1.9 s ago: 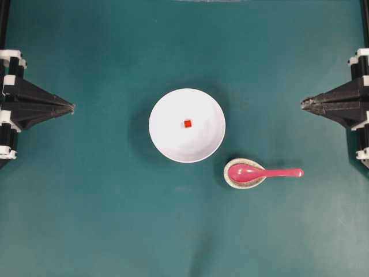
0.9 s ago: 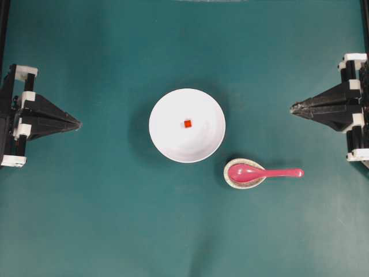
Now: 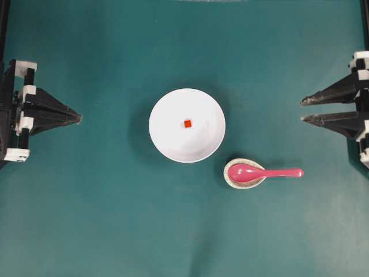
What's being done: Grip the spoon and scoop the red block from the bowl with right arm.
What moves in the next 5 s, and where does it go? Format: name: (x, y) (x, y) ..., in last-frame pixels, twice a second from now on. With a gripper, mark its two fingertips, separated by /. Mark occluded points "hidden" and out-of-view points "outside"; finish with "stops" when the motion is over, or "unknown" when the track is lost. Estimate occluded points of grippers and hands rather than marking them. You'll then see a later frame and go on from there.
robot's right gripper: (309, 129)/(305, 93) (308, 138)/(304, 95) (297, 147)/(293, 108) (294, 168)/(287, 131) (292, 177)/(286, 142) (291, 184)/(286, 150) (286, 189)/(282, 154) stops

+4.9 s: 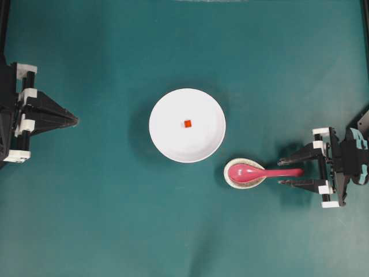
robot's right gripper: (286, 188)/(282, 155) (286, 187)/(283, 157) (286, 185)/(283, 158) (285, 182)/(283, 163) (284, 184)/(282, 164) (285, 188)/(282, 160) (286, 188)/(282, 160) (285, 184)/(282, 157) (283, 185)/(281, 158) (283, 181)/(281, 161) (284, 183)/(282, 162)

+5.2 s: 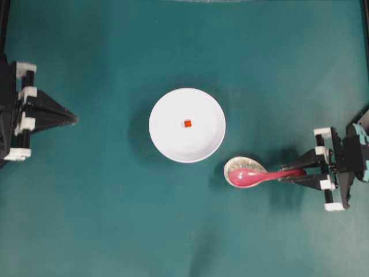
pink spoon: (262, 176) (260, 161) (258, 135) (246, 114) (230, 109) (224, 111) (219, 114) (217, 117) (216, 119) (210, 120) (201, 121)
robot's right gripper: (286, 184)/(284, 163) (284, 171)/(282, 148) (284, 143)/(282, 119) (276, 117)/(276, 92) (259, 114)/(258, 90) (250, 108)/(249, 86) (242, 114)/(241, 93) (233, 105)/(231, 84) (229, 118)/(226, 97) (221, 119)/(218, 98) (210, 118)/(207, 98)

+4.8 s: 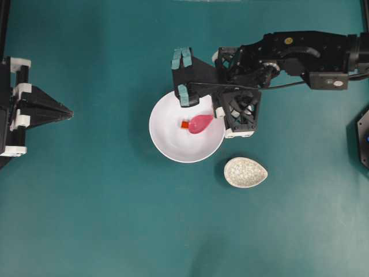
pink spoon: (205, 121) (194, 121) (185, 124) (179, 122) (177, 121) (184, 122) (182, 121) (182, 122) (186, 122) (191, 122) (199, 124)
small red block: (185, 125) (174, 128) (165, 127) (161, 125) (160, 124) (160, 124) (158, 123) (159, 123) (163, 124) (169, 123) (175, 124)
robot's right gripper: (215, 120)/(212, 99) (204, 119)/(201, 99) (196, 124)/(193, 103) (190, 123)/(188, 101) (187, 122)/(187, 101) (195, 125)/(196, 104) (192, 123)/(193, 102) (192, 125)/(193, 104) (195, 127)/(196, 107) (208, 125)/(210, 104) (216, 133)/(217, 112)

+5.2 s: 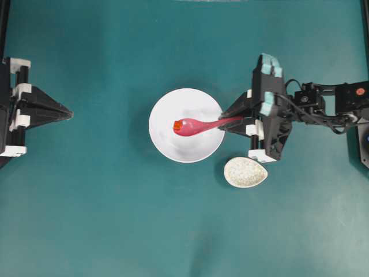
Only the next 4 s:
pink spoon: (203, 125) (211, 122) (208, 124) (205, 124) (204, 122) (203, 122) (203, 121) (207, 120) (209, 119)
small red block: (178, 125) (188, 121) (185, 123) (180, 123) (179, 121) (178, 120) (178, 119) (181, 119) (183, 117)
robot's right gripper: (220, 132)/(222, 111) (230, 130)/(232, 108) (227, 132)/(229, 111) (224, 132)/(226, 111) (223, 131)/(225, 109) (223, 131)/(225, 109) (223, 131)/(225, 109) (228, 128)/(229, 106) (232, 128)/(233, 105)

